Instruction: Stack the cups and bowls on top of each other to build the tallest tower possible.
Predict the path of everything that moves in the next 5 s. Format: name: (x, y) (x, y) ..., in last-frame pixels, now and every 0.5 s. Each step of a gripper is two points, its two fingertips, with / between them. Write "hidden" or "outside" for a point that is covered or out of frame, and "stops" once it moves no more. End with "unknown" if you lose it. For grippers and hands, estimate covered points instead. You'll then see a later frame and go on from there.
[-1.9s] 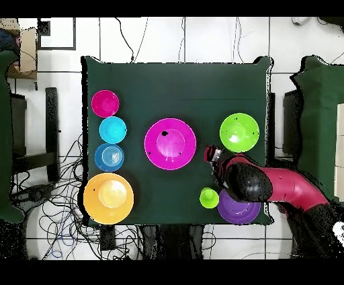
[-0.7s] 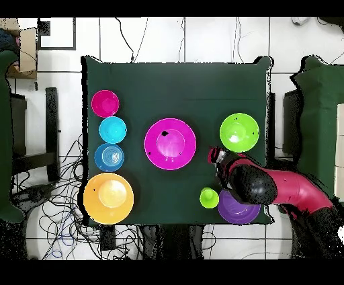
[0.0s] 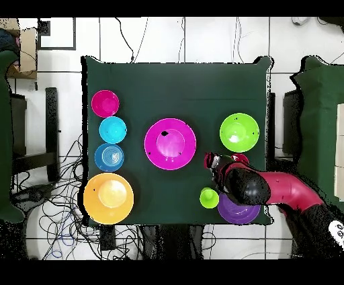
gripper: (209, 152)/(219, 155) (215, 159)/(224, 162) (221, 162)/(230, 166) (222, 161)/(230, 164) (222, 161)/(230, 165) (223, 164)/(232, 168) (228, 162)/(237, 165) (232, 156)/(241, 160) (230, 155)/(239, 159) (229, 156)/(237, 159) (225, 158)/(234, 160)

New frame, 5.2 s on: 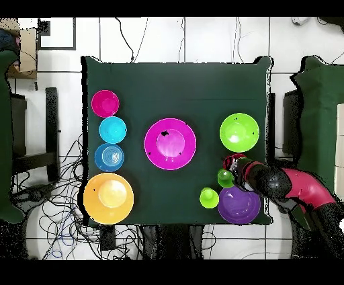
gripper: (224, 158)/(233, 161) (226, 157)/(234, 160) (228, 155)/(237, 158) (228, 154)/(236, 157) (223, 156)/(231, 159) (224, 156)/(229, 158) (229, 156)/(230, 157) (230, 156)/(231, 156) (232, 156)/(233, 156) (233, 155)/(233, 155) (235, 154)/(235, 154)

